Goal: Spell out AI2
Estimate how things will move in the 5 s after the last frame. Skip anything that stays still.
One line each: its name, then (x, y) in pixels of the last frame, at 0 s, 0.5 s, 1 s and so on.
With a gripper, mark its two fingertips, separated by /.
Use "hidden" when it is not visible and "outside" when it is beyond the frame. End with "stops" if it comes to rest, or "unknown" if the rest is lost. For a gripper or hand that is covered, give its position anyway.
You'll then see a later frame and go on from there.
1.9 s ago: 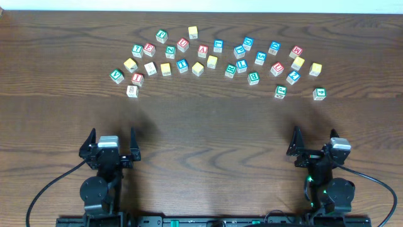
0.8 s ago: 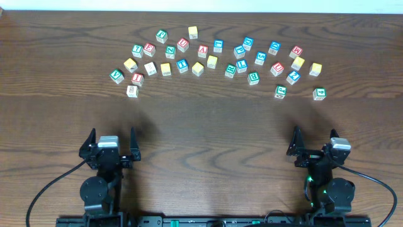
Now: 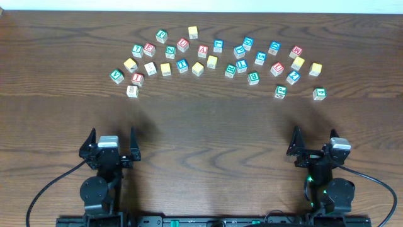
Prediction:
robot's left gripper: (97, 129)/(131, 129) (97, 129)/(131, 129) (97, 129)/(131, 129) (96, 129)/(131, 128) (92, 124)/(128, 123) (85, 89)/(123, 91) (91, 65)/(127, 69) (97, 58)/(130, 60) (100, 61)/(132, 62) (100, 50)/(133, 49) (147, 26)/(177, 28)
robot's right gripper: (297, 127)/(330, 130) (297, 127)/(330, 130) (297, 127)/(330, 130) (299, 125)/(333, 127) (306, 116)/(345, 117) (308, 81)/(349, 81) (297, 61)/(334, 59) (288, 53)/(321, 53) (283, 52)/(315, 52) (277, 47)/(309, 51) (277, 55)/(308, 61)

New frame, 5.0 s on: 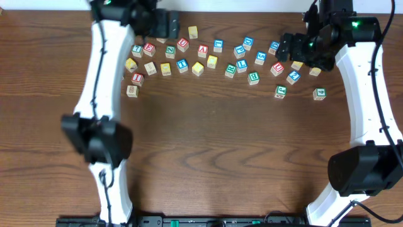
red letter A block: (203, 51) (203, 51) (203, 51) (203, 51) (203, 51) hidden hidden (193, 33) (180, 59) (188, 82) (196, 98)
robot's left gripper: (147, 26)/(177, 28) (177, 30)/(202, 36) (195, 39)/(211, 44) (195, 44)/(209, 47) (197, 43)/(209, 46) (198, 46)/(207, 48) (199, 46)/(206, 47) (191, 19)/(199, 20) (174, 52)/(182, 53) (179, 78)/(187, 79) (194, 94)/(201, 94)

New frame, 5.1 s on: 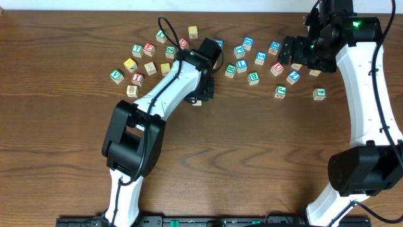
robot's left gripper: (194, 95)/(202, 95) (197, 97)/(204, 97) (194, 98)/(207, 98) (193, 95)/(209, 97) (165, 61)/(189, 60) (131, 63)/(157, 63) (127, 74)/(148, 78) (128, 74)/(146, 78) (132, 75)/(144, 78) (134, 75)/(144, 77) (136, 76)/(142, 77)

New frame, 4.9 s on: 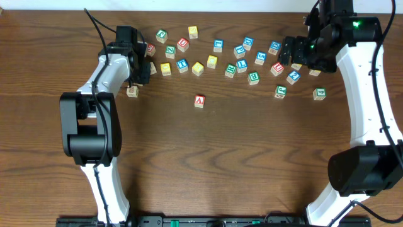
red letter A block: (200, 101) (200, 101) (200, 101) (200, 101) hidden hidden hidden hidden hidden (188, 102) (188, 102)
red letter I block: (138, 79) hidden hidden (212, 99) (215, 105) hidden hidden (201, 100) stops
robot's left gripper: (136, 76)/(142, 77) (133, 62)/(140, 62) (189, 76)/(197, 77) (214, 94)/(221, 96) (211, 96)/(218, 98) (209, 96)/(215, 98) (200, 91)/(207, 92) (199, 94)/(206, 94) (196, 95)/(209, 94) (184, 80)/(199, 79) (149, 82)/(164, 79)

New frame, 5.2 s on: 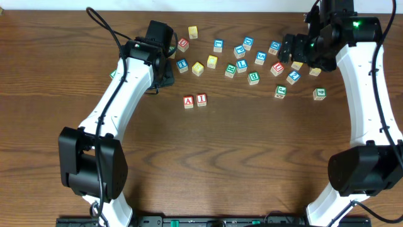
blue number 2 block: (293, 78) (293, 78) (293, 78) (293, 78) (293, 78) (293, 78) (293, 78) (293, 79) (293, 81) (291, 78) (265, 77)
robot's left gripper: (148, 81)/(163, 79) (148, 81)/(163, 79) (148, 81)/(163, 79) (148, 81)/(163, 79) (136, 80)/(151, 78) stops
robot's right gripper: (280, 55)/(311, 61) (282, 52)/(314, 58) (307, 62)/(322, 71) (303, 63)/(317, 72) (299, 64)/(315, 75) (293, 71)/(307, 80) (293, 70)/(304, 78) (291, 75)/(298, 80) (292, 79)/(297, 81) (290, 80)/(295, 82) (259, 75)/(264, 76)

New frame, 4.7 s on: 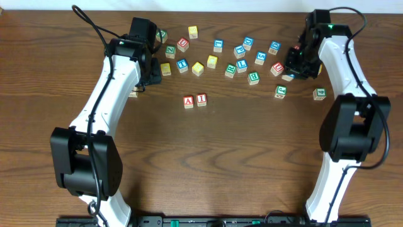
blue number 2 block: (288, 75) (250, 79) (219, 88) (219, 93) (220, 98) stops
robot's left gripper: (135, 79)/(151, 77) (135, 79)/(151, 77) (135, 79)/(151, 77) (135, 80)/(151, 77) (135, 80)/(151, 77) (135, 80)/(151, 77) (148, 88)/(160, 88) (156, 98)/(163, 98) (165, 99)/(172, 99) (172, 101)/(179, 100) (175, 102)/(181, 101)
robot's right gripper: (284, 72)/(289, 74) (244, 79)/(249, 80) (217, 88)/(222, 87) (218, 98)/(223, 97) (218, 100)/(225, 99) (215, 99)/(227, 98) (231, 93)/(243, 93) (232, 103)/(241, 103) (230, 102)/(239, 102) (228, 99)/(238, 99) (227, 100)/(237, 100)

